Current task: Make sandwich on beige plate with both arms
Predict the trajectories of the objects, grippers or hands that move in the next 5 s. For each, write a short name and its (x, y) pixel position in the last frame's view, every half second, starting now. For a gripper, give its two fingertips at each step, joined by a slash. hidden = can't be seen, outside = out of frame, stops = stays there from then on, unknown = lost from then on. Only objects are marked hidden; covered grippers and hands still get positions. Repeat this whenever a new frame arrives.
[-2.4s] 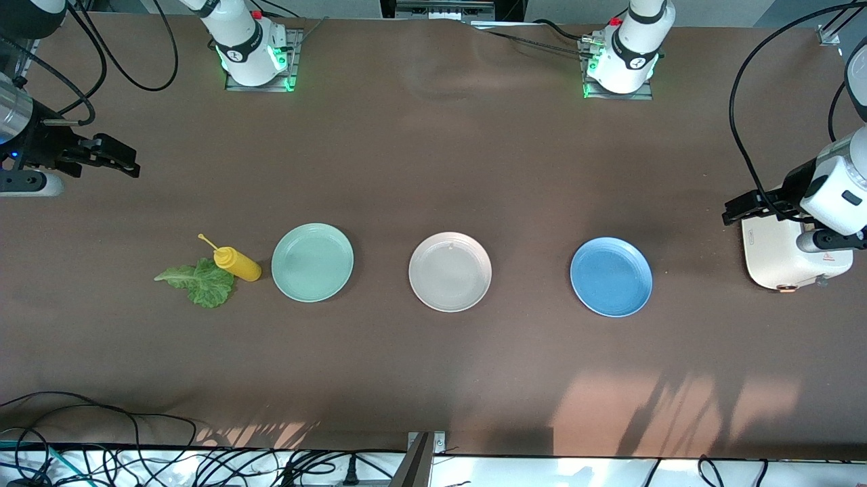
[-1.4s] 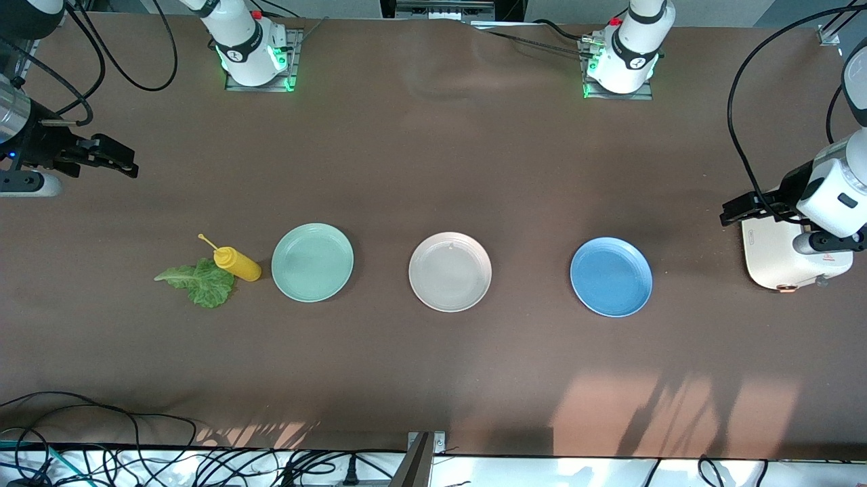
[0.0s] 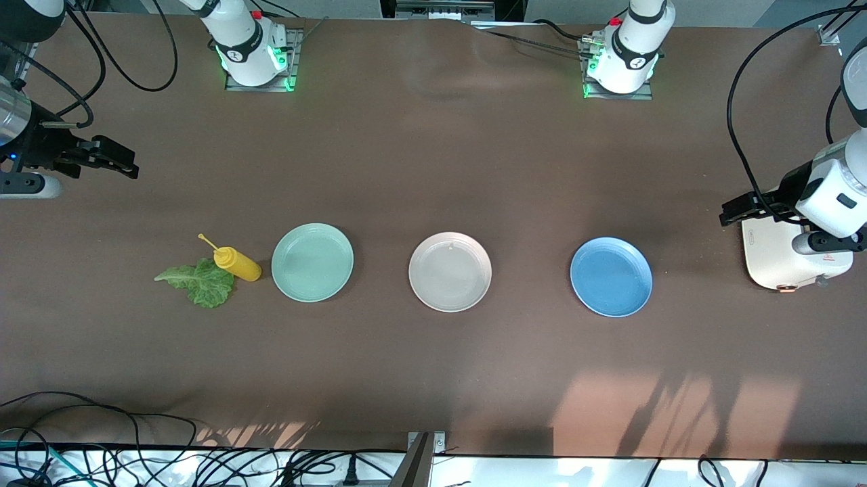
robot's left gripper: (723, 220)/(772, 217) (722, 220)/(771, 217) (722, 220)/(771, 217) (727, 220)/(775, 216) (746, 220)/(794, 215) (819, 207)/outside (820, 207)/outside (813, 207)/(860, 211) (809, 206)/(855, 210) (803, 202)/(845, 206) (808, 202)/(829, 204)

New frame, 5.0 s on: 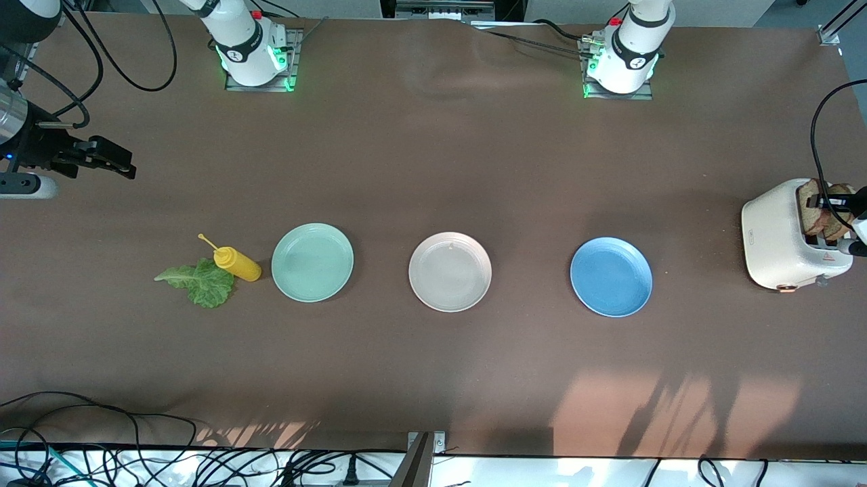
brown bread slice: (813, 207) (816, 212) (820, 216) (746, 224) (616, 247) (503, 282) (448, 292) (437, 286) (436, 280) (439, 278) (451, 271)
robot's left gripper: (809, 202)/(828, 204) (819, 205)/(825, 205) (845, 205)/(849, 206) (770, 213)/(774, 213) (622, 234)/(626, 233) (504, 275)/(507, 273) (447, 286)/(450, 284) (443, 278)/(445, 277) (439, 272)/(441, 270) (436, 271)/(448, 264) (445, 261)/(476, 245)
robot's right gripper: (77, 173)/(131, 174) (77, 173)/(131, 174) (77, 173)/(130, 174) (77, 173)/(130, 174) (77, 173)/(130, 174) (77, 173)/(130, 175) (77, 173)/(130, 175) (79, 175)/(132, 177) (77, 176)/(130, 178) (85, 182)/(136, 185) (98, 189)/(148, 191)

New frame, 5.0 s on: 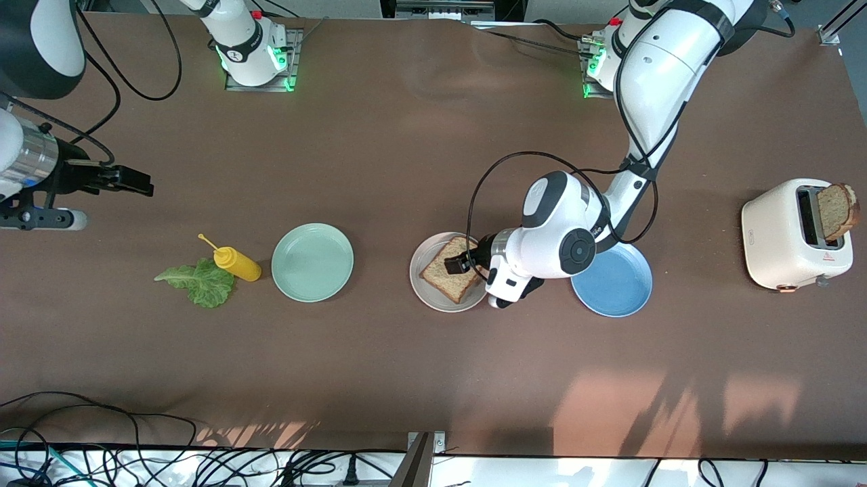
green lettuce leaf: (199, 281) (199, 281) (199, 281) (199, 281) (199, 281) (199, 281) (199, 280) (198, 277) (198, 274) (178, 253) (155, 230)
robot's left gripper: (446, 260)/(477, 245) (484, 261)/(517, 248) (580, 263)/(618, 253) (694, 255)/(739, 248) (800, 224)/(849, 224) (809, 228)/(859, 231) (798, 240)/(852, 250) (810, 238)/outside (802, 235)/(865, 251) (809, 235)/outside (817, 235)/outside
robot's right gripper: (99, 190)/(149, 191) (119, 214)/(166, 216) (128, 253)/(173, 251) (114, 270)/(159, 265) (135, 300)/(173, 291) (162, 304)/(197, 297) (173, 295)/(206, 288) (186, 294)/(198, 290) (188, 286)/(191, 285) (173, 274)/(175, 273) (142, 241)/(143, 240)

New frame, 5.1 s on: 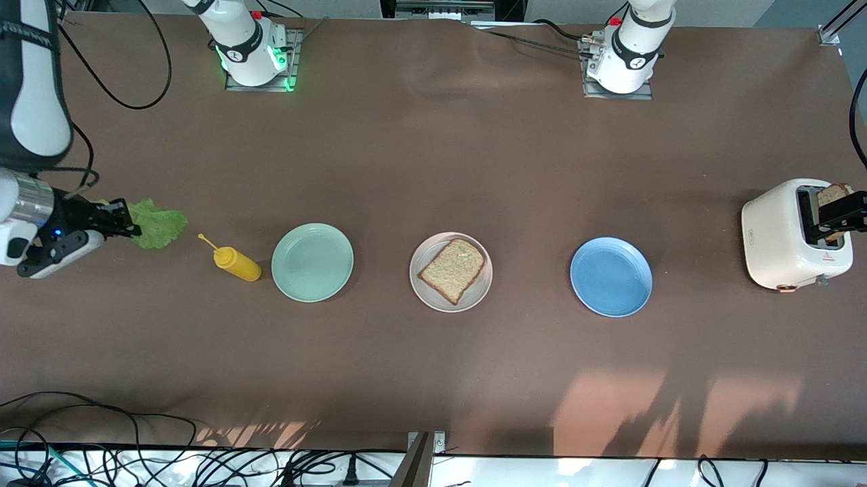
green lettuce leaf: (150, 222) (189, 221) (294, 243) (390, 267) (438, 282) (455, 281) (455, 279) (460, 272) stops
robot's right gripper: (135, 233)/(137, 232) (170, 227)/(173, 226) (282, 246)/(285, 245) (385, 280)/(387, 280) (426, 291)/(428, 291) (446, 287)/(448, 287) (444, 287)/(446, 287) (448, 282)/(450, 283) (448, 271)/(450, 272) stops

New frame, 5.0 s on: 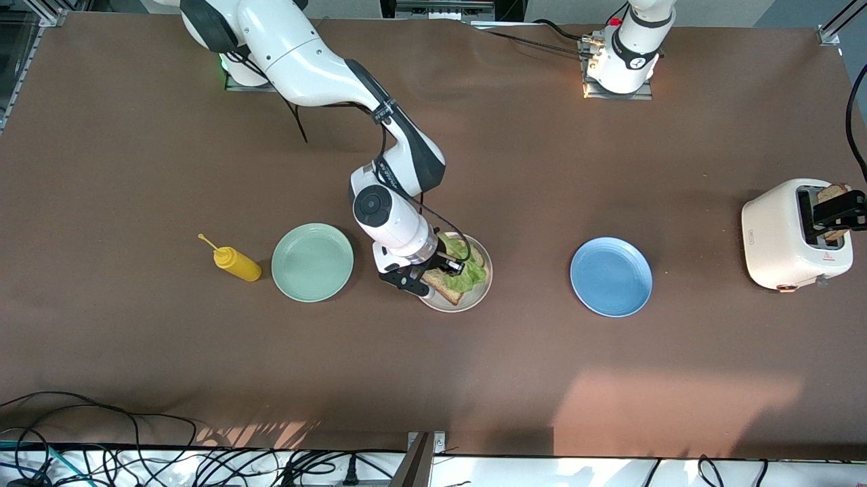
robot's left gripper: (809, 232)/outside (808, 232)/outside (806, 229)/outside (805, 226)/(865, 241) (804, 226)/(860, 238) (804, 228)/(855, 235) (821, 226)/outside (818, 228)/(864, 231) (821, 230)/outside (821, 221)/(866, 222) (822, 210)/(859, 211)
robot's right gripper: (450, 273)/(452, 274) (440, 275)/(455, 278) (412, 282)/(446, 284) (376, 284)/(412, 283) (301, 275)/(339, 275) (208, 254)/(248, 245) (143, 256)/(174, 228) (160, 262)/(171, 224) (188, 270)/(190, 231) (214, 272)/(212, 236) (232, 277)/(230, 241)

